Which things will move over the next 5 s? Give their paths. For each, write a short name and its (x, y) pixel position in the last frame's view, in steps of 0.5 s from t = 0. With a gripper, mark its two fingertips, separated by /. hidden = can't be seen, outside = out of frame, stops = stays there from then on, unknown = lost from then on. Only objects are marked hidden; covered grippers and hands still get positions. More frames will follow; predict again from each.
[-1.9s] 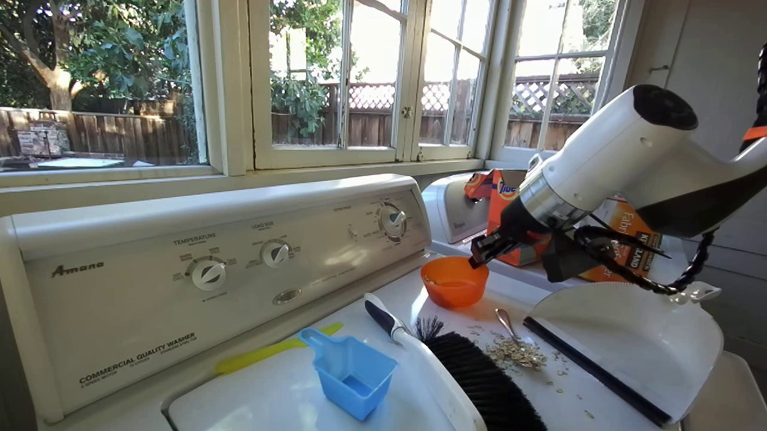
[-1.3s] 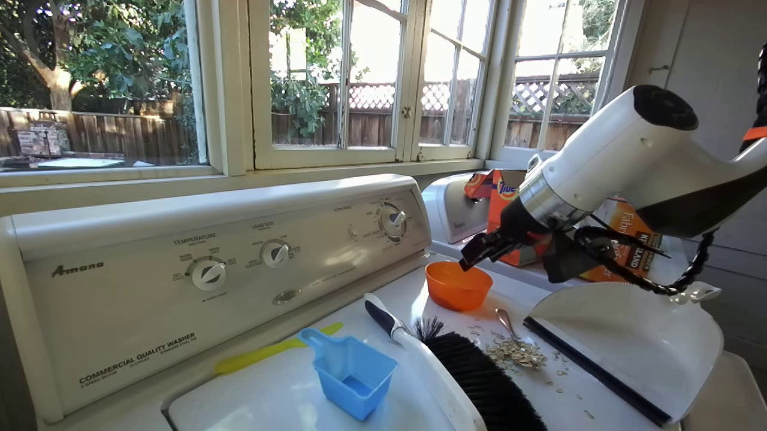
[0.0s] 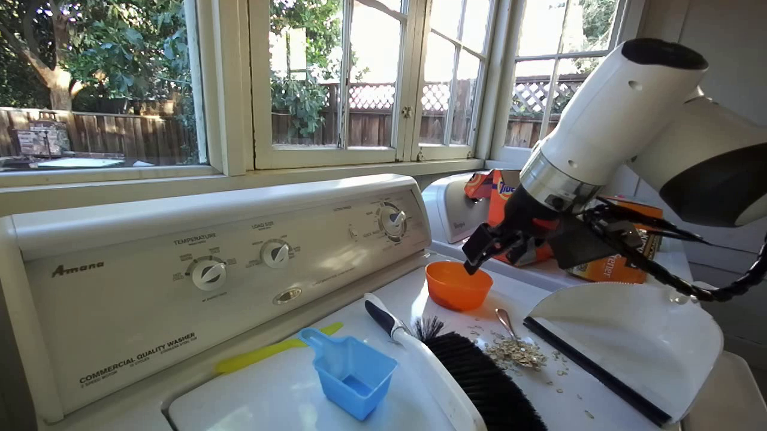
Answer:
metal spoon: (513, 334) (513, 334) (513, 334) (513, 334) (513, 334) (513, 335) (513, 336) (510, 333) (506, 329) (505, 321) (505, 312)
spoonful of oat flakes: (520, 353) (520, 353) (520, 353) (520, 353) (520, 353) (522, 353) (524, 353) (523, 350) (519, 345) (519, 338) (519, 329)
gripper: (507, 260)/(469, 270) (521, 275)/(474, 276) (541, 310)/(490, 309) (552, 326)/(499, 325) (551, 332)/(497, 330) (539, 333)/(495, 331) (517, 337)/(504, 336) (511, 336)/(506, 336) (505, 329)/(500, 329) (500, 319)/(495, 319) (500, 311)/(495, 310)

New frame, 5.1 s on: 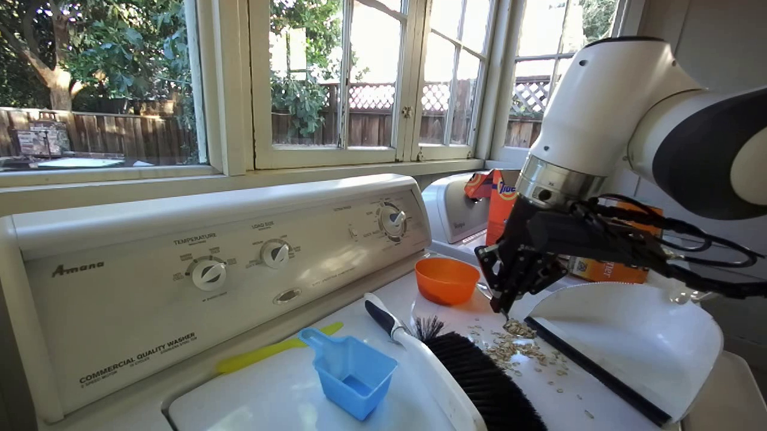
metal spoon: (505, 311) (508, 297) (509, 285) (505, 274) (496, 263) (481, 256) (470, 252) (462, 250) (459, 247) stops
spoonful of oat flakes: (519, 328) (522, 313) (520, 299) (514, 288) (501, 277) (481, 269) (468, 267) (460, 264) (457, 262) (456, 258) (456, 255)
gripper: (500, 309)/(495, 309) (506, 296)/(501, 295) (507, 282)/(502, 281) (505, 272)/(501, 271) (496, 261)/(492, 260) (480, 256)/(476, 254) (470, 253)/(466, 252) (462, 249)/(458, 248) (461, 243)/(457, 241) (461, 236)/(457, 235) (462, 230)/(457, 229)

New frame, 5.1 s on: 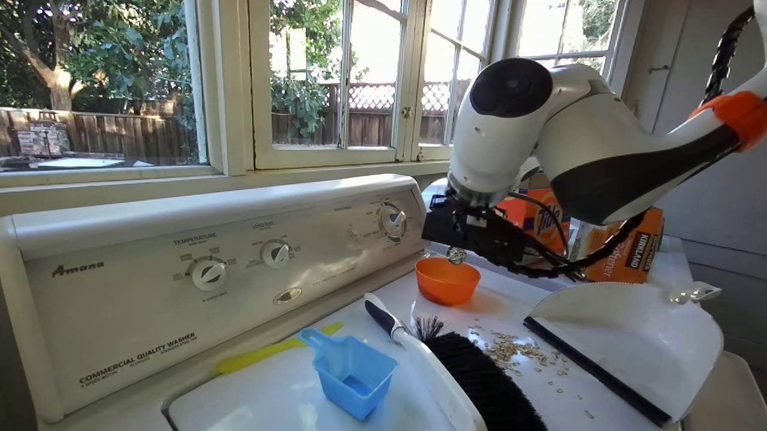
metal spoon: (459, 242) (458, 241) (458, 241) (456, 243) (454, 242) (452, 236) (457, 238) (464, 242) (480, 260) (499, 285) (501, 293)
gripper: (462, 229)/(458, 228) (462, 223)/(457, 222) (458, 214)/(454, 213) (458, 206)/(454, 205) (459, 200)/(455, 199) (458, 200)/(454, 199) (455, 207)/(451, 205) (464, 224)/(460, 223) (479, 248)/(474, 246) (499, 276)/(494, 274) (503, 288)/(498, 286)

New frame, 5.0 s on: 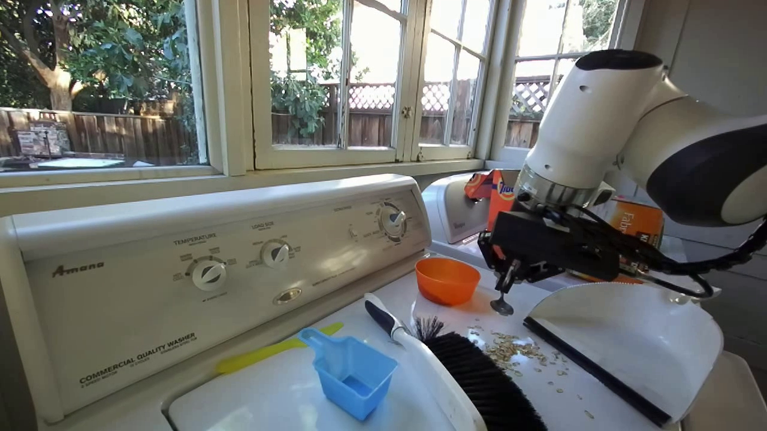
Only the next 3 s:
metal spoon: (501, 293) (499, 302) (495, 309) stops
gripper: (503, 288)/(498, 286) (499, 299)/(495, 297) (496, 304)/(491, 303) (503, 307)/(478, 296) (514, 305)/(465, 285) (514, 303)/(463, 285) (518, 297)/(464, 284)

